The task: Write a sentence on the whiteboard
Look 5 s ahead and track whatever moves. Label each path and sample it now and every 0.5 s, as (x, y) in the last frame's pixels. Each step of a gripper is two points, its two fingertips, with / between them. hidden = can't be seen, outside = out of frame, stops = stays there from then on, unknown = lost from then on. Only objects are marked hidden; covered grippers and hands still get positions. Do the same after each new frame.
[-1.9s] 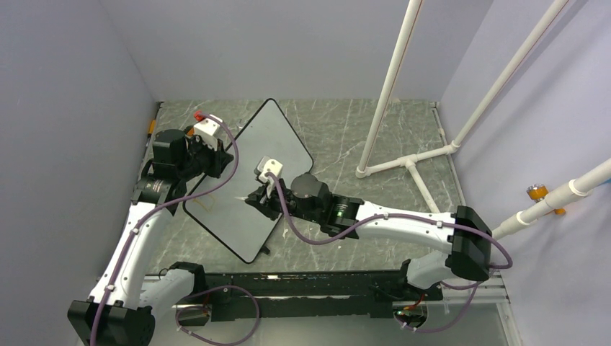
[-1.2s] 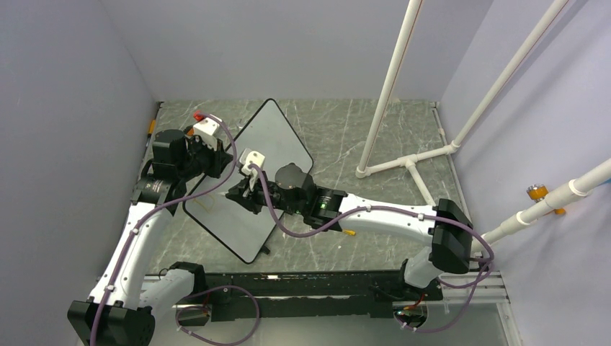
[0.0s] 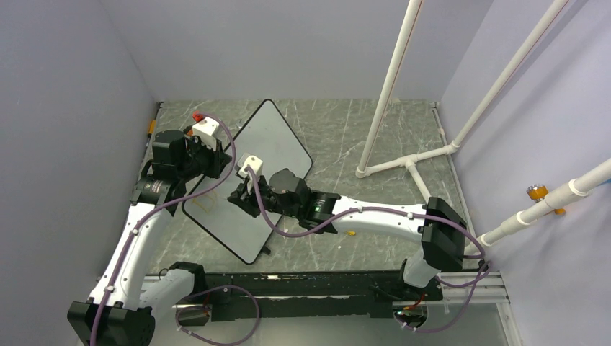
white marker pen: (235, 200) (234, 199) (229, 190) (231, 187) (238, 189) (237, 193) (236, 191) (238, 183) (235, 188) (238, 192) (244, 184)
robot's right gripper: (229, 197)/(231, 195) (228, 196)/(230, 193) (222, 186)/(224, 183) (224, 185)/(227, 182) (233, 187)/(236, 184) (231, 191)/(233, 188) (230, 189)/(232, 186) (231, 181)/(234, 178) (228, 187)/(230, 184) (232, 190)/(234, 187) (238, 183)/(241, 180)

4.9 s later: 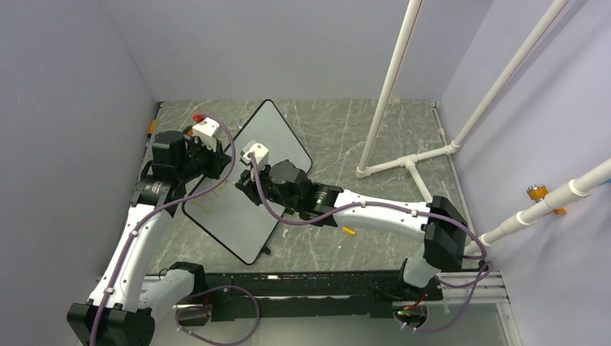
white marker pen: (243, 186) (247, 178) (246, 174) (244, 172) (244, 177) (246, 181) (243, 172) (246, 176) (251, 178) (273, 164) (275, 164)
robot's right gripper: (237, 183)/(239, 181) (242, 175)/(244, 172) (243, 172)/(245, 169) (238, 170)/(240, 167) (237, 175)/(239, 173) (241, 178)/(243, 176) (237, 168)/(239, 165) (241, 173)/(243, 170) (247, 175)/(249, 173) (269, 161)/(272, 159) (270, 163)/(272, 161)

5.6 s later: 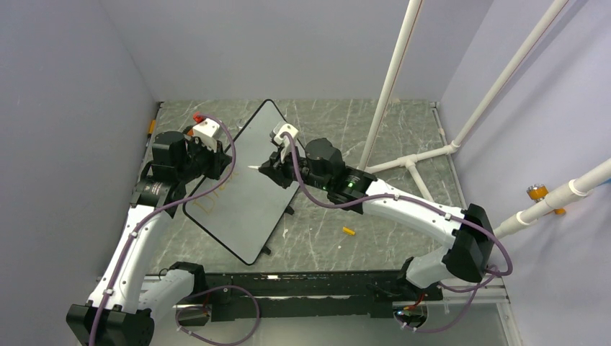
white marker pen: (264, 170) (256, 167) (258, 172) (254, 169) (250, 167) (248, 166) (250, 169) (250, 167) stops
robot's right gripper: (260, 168)/(262, 165) (251, 166)/(253, 163) (253, 171)/(255, 168) (249, 168)/(251, 165) (245, 164)/(247, 162) (243, 163)/(245, 161) (246, 169)/(248, 167) (245, 167)/(247, 164) (243, 160)/(245, 157) (247, 163)/(249, 161) (250, 165)/(252, 162)

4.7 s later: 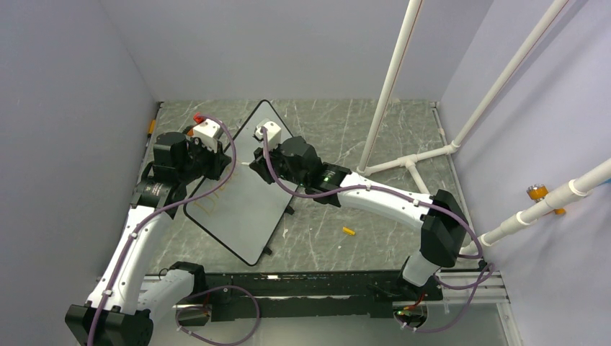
white marker pen: (255, 166) (251, 161) (250, 157) (253, 157) (257, 159) (261, 154) (263, 148) (260, 146) (258, 146) stops
robot's right gripper: (250, 165)/(252, 163) (246, 160)/(249, 157) (244, 155)/(247, 153) (246, 153)/(248, 151) (252, 159)/(254, 157) (256, 151)/(259, 149) (260, 147)/(263, 145) (255, 143)/(258, 141) (253, 145)/(256, 143) (252, 148)/(254, 146) (253, 150)/(255, 148)

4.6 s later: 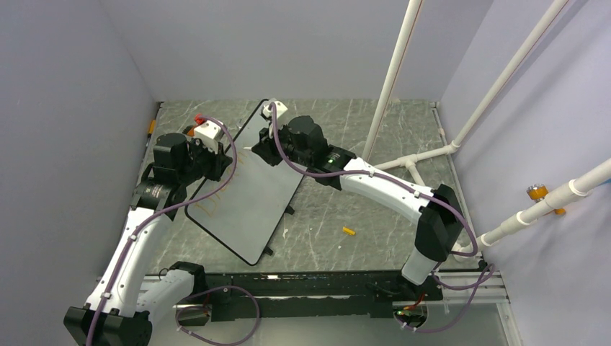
white marker pen: (258, 150) (259, 151) (260, 148) (262, 148) (264, 153) (267, 155) (282, 164) (291, 188) (285, 207) (272, 225) (248, 221)
robot's right gripper: (252, 149)/(255, 147) (254, 150)/(256, 148) (255, 147)/(257, 145) (258, 146)/(260, 144) (259, 151)/(262, 149) (259, 154)/(261, 152) (280, 160)/(282, 158) (292, 188)/(294, 186) (286, 210)/(287, 207) (268, 226)/(269, 223) (243, 220)/(244, 217)

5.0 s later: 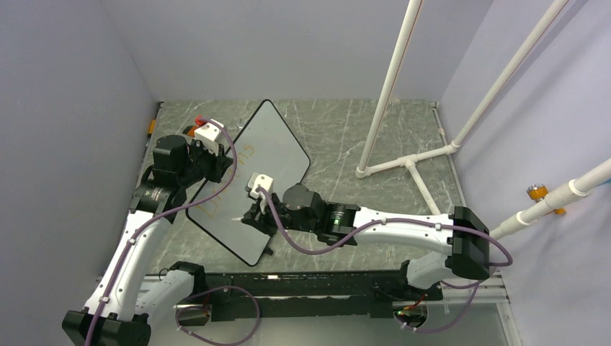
white marker pen: (246, 220) (239, 220) (239, 224) (246, 232) (248, 232) (249, 226) (248, 222) stops

